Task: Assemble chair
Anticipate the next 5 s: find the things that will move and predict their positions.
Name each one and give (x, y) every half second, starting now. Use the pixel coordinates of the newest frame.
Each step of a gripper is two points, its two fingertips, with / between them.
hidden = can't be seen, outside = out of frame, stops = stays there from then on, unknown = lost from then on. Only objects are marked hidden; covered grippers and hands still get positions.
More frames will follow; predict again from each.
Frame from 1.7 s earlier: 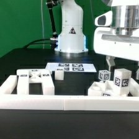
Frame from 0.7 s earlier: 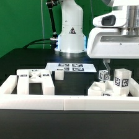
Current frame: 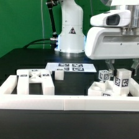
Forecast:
white chair seat: (108, 90) (110, 91) (112, 91) (115, 91) (117, 91) (117, 91) (117, 91) (117, 91) (116, 90) (114, 90) (108, 89)
white chair leg: (122, 82) (124, 82) (126, 82) (128, 82) (130, 82) (130, 82) (130, 82) (130, 82) (129, 82) (128, 82) (121, 81)
gripper: (115, 76)/(130, 75) (117, 75)/(128, 75) (121, 74)/(132, 76) (125, 74)/(134, 76) (121, 73)/outside (120, 75)/outside (120, 76)/outside (121, 76)/(137, 75) (125, 76)/(134, 75) (125, 75)/(136, 76) (118, 74)/(129, 76)

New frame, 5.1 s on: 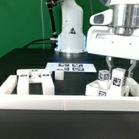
gripper: (116, 74)/(127, 76) (111, 70)/(131, 73) (109, 63)/(134, 66) (103, 58)/(129, 60) (94, 55)/(118, 56) (56, 58)/(79, 60) (49, 59)/(72, 61) (52, 61)/(72, 62) (52, 61)/(72, 62) (51, 61)/(71, 62) (56, 62)/(75, 60)

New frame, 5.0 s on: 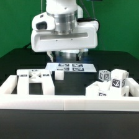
white chair leg: (60, 73) (60, 73) (60, 73) (60, 73) (60, 73) (60, 73) (60, 73) (61, 73) (62, 72) (63, 71) (65, 52)
gripper: (56, 62)/(75, 60) (52, 63)/(72, 63) (52, 63)/(71, 64) (51, 63)/(70, 64) (50, 68)/(69, 68) (51, 68)/(69, 68) (52, 70)/(70, 70) (52, 70)/(70, 70) (58, 71)/(66, 71) (58, 67)/(67, 68) (61, 49)/(70, 49)

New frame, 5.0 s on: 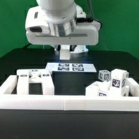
white chair leg: (65, 52) (67, 48) (68, 50) (75, 53) (87, 57) (98, 61) (100, 62) (98, 64) (96, 67) (97, 69) (97, 71)
gripper: (61, 49)/(70, 49) (60, 50)/(70, 50) (62, 46)/(72, 46) (72, 45)/(83, 46) (78, 46)/(89, 47) (93, 52)/(104, 52) (95, 52)/(106, 52) (95, 53)/(106, 53) (89, 57)/(100, 58) (91, 58)/(101, 58) (94, 61)/(105, 62)

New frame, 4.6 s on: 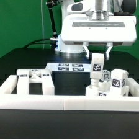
white chair seat: (107, 90) (107, 90) (107, 90) (108, 89) (110, 90) stops
white chair leg: (118, 82) (118, 82) (118, 81) (119, 81) (123, 82) stops
white chair leg: (97, 69) (97, 71) (97, 73) (97, 75) (99, 76) (98, 76) (98, 76) (98, 76) (98, 76) (97, 76) (96, 76)
gripper: (92, 59)/(103, 59) (94, 61)/(105, 62) (92, 62)/(103, 63) (92, 66)/(102, 66) (94, 69)/(104, 70) (87, 69)/(110, 71) (85, 60)/(109, 61) (84, 64)/(108, 65) (85, 68)/(109, 68) (89, 69)/(103, 69) (91, 68)/(102, 69)

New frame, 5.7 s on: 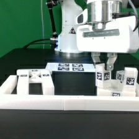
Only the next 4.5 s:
white chair leg: (103, 76) (106, 77) (107, 77) (107, 77) (107, 77) (107, 77) (106, 77) (105, 77) (106, 77) (107, 77)
gripper: (100, 69)/(107, 70) (104, 69)/(108, 70) (102, 68)/(113, 71) (98, 68)/(120, 70) (95, 68)/(120, 69) (93, 70)/(117, 70) (99, 70)/(110, 70) (100, 69)/(111, 70) (103, 69)/(111, 70) (107, 69)/(110, 70)

